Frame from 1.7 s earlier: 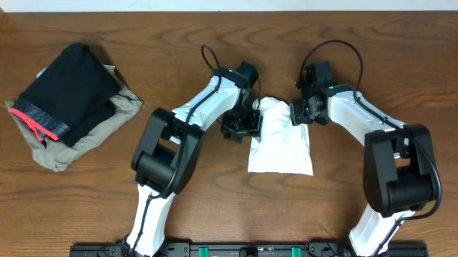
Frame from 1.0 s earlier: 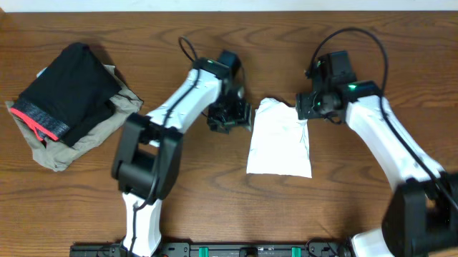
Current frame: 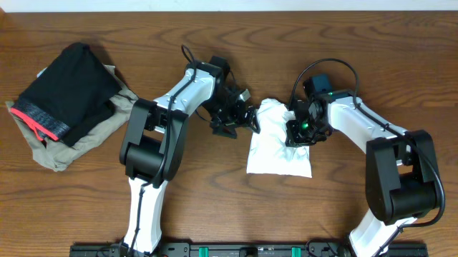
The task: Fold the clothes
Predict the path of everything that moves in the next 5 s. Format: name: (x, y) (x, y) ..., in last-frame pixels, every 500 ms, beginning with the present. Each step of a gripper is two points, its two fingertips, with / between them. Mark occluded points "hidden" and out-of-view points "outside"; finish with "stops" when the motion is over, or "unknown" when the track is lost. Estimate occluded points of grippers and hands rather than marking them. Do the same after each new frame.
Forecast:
folded white garment: (279, 139) (279, 139) (271, 134) (245, 122) (180, 91) (123, 68) (92, 77) (61, 87) (52, 89) (49, 89) (48, 89)
robot's left gripper: (238, 137)/(260, 133) (261, 149)/(276, 144) (264, 149)/(265, 149) (231, 129)/(232, 129) (145, 96)/(146, 96) (102, 72)/(104, 72) (53, 88)/(56, 87) (22, 111)/(53, 86) (31, 111)/(56, 83) (101, 59)/(138, 46) (150, 52)/(188, 48)
robot's right gripper: (287, 144)/(290, 143) (287, 144)/(290, 143) (287, 144)/(290, 144) (295, 111)/(303, 109) (315, 109)/(325, 108) (317, 112)/(327, 111) (318, 113)/(328, 111) (318, 114)/(328, 113) (315, 112)/(332, 109) (309, 85)/(348, 78) (311, 70)/(349, 64)

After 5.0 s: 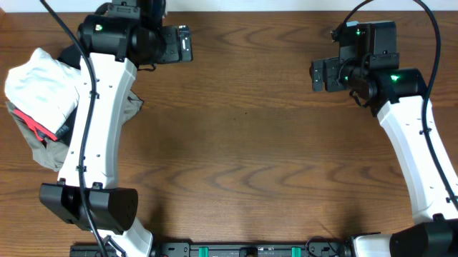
robot's left gripper: (150, 52)/(188, 48) (141, 65)/(180, 61) (133, 115)/(173, 114) (138, 145)/(176, 143) (139, 145)/(177, 143) (139, 146)/(177, 144) (139, 146)/(177, 144) (139, 146)/(177, 144) (139, 146)/(177, 144) (139, 146)/(177, 144) (120, 155)/(161, 152)
robot's right gripper: (311, 70)/(349, 64) (332, 86)/(376, 80) (336, 145)/(379, 143) (333, 167)/(374, 166) (341, 172)/(383, 172) (349, 177)/(393, 177) (336, 139)/(379, 136) (333, 144)/(374, 141) stops

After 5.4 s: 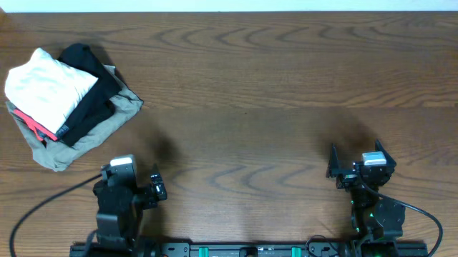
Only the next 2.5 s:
robot's left gripper: (119, 171)/(157, 166) (117, 145)/(156, 140) (124, 145)/(162, 143) stops

